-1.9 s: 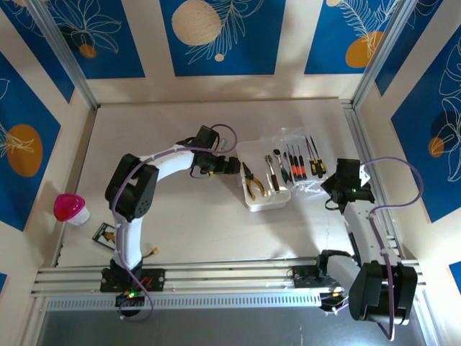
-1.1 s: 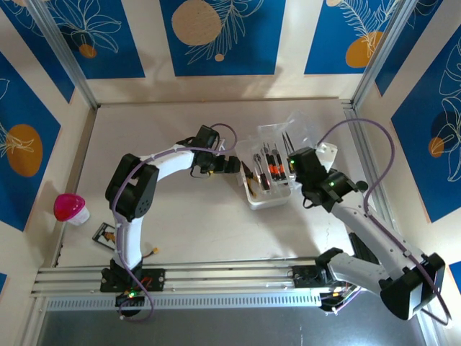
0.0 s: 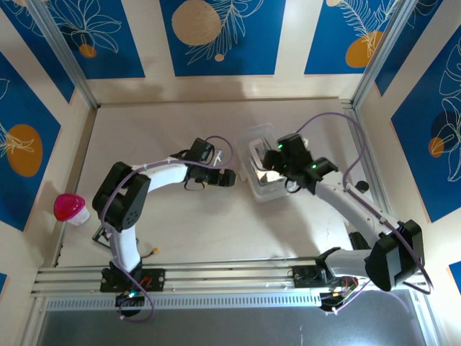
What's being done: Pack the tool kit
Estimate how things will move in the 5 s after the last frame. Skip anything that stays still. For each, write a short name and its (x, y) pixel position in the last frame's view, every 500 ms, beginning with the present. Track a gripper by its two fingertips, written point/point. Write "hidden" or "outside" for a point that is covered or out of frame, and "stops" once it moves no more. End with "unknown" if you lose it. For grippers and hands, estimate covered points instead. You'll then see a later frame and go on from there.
clear plastic toolbox: (266, 163) (266, 163) (265, 163) (262, 162) (258, 161) (255, 161) stops
robot's left gripper: (212, 179)/(232, 181) (224, 177)/(241, 191) (228, 171)/(245, 185) (225, 170)/(244, 182) (208, 168)/(229, 178) (203, 164)/(225, 174) (203, 162)/(225, 172) (213, 172)/(231, 185) (213, 170)/(232, 182) (208, 169)/(229, 179) (197, 166)/(219, 174)
robot's right gripper: (270, 161)/(292, 167) (266, 146)/(286, 154) (263, 144)/(282, 152) (261, 143)/(280, 150) (255, 145)/(273, 151) (253, 146)/(271, 151) (253, 146)/(271, 151) (253, 146)/(271, 151) (253, 146)/(271, 150) (253, 146)/(271, 150) (249, 148)/(266, 152)

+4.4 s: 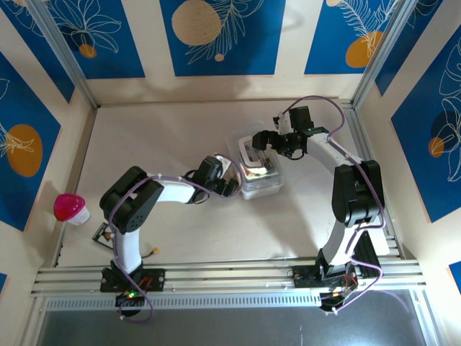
robot's left gripper: (211, 171)/(231, 181) (201, 166)/(222, 175) (187, 163)/(209, 171) (187, 163)/(210, 171) (188, 161)/(211, 169) (190, 161)/(212, 170) (194, 157)/(216, 166) (202, 157)/(223, 166) (202, 163)/(222, 169) (199, 163)/(217, 165) (212, 162)/(224, 161)

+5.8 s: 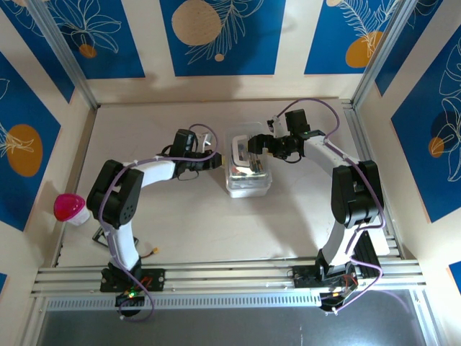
robot's left gripper: (219, 162)/(222, 161) (216, 164)/(218, 163) (216, 164)/(217, 164) (214, 164)/(215, 164) (209, 162)/(210, 162) (208, 159)/(213, 159) (213, 159)/(218, 159) (216, 158)/(221, 158) (218, 159)/(222, 158) (219, 158)/(223, 157) (216, 161)/(220, 161)

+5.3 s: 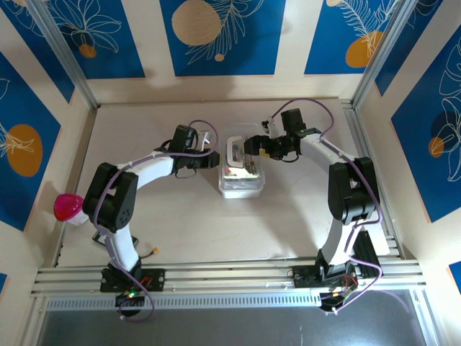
clear plastic toolbox: (241, 161) (240, 161) (237, 161) (235, 161) (234, 161) stops
robot's left gripper: (215, 161)/(219, 161) (214, 161)/(217, 161) (210, 161)/(215, 160) (206, 161)/(212, 160) (202, 162)/(210, 160) (198, 163)/(209, 161) (197, 163)/(209, 160) (198, 164)/(206, 162) (203, 162)/(205, 161) (199, 162)/(200, 162) (197, 159)/(205, 158)
robot's right gripper: (243, 152)/(259, 155) (243, 152)/(259, 155) (241, 153)/(257, 155) (239, 153)/(254, 156) (237, 154)/(252, 156) stops

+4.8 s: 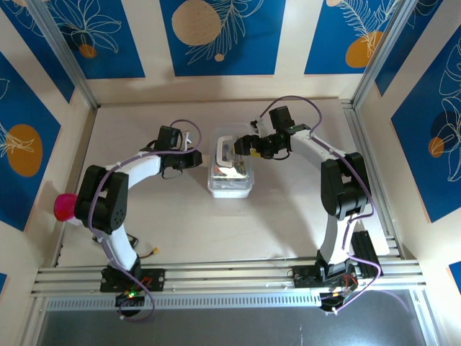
robot's left gripper: (197, 161)/(200, 160) (202, 157)/(210, 155) (202, 157)/(210, 156) (199, 159)/(208, 156) (202, 156)/(209, 153) (203, 152)/(207, 149) (204, 154)/(207, 151) (204, 155)/(207, 152) (205, 157)/(208, 154) stops

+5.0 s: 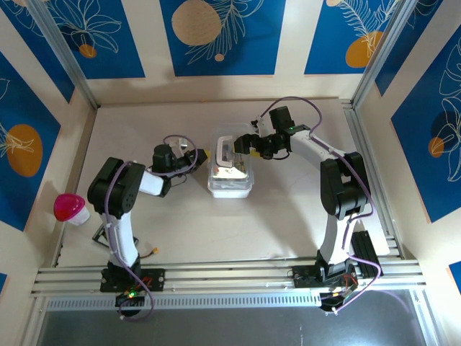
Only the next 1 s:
robot's left gripper: (208, 157)/(210, 155) (209, 156)/(211, 153) (192, 147)/(207, 141)
robot's right gripper: (233, 153)/(249, 156) (232, 152)/(248, 156) (244, 149)/(262, 151)

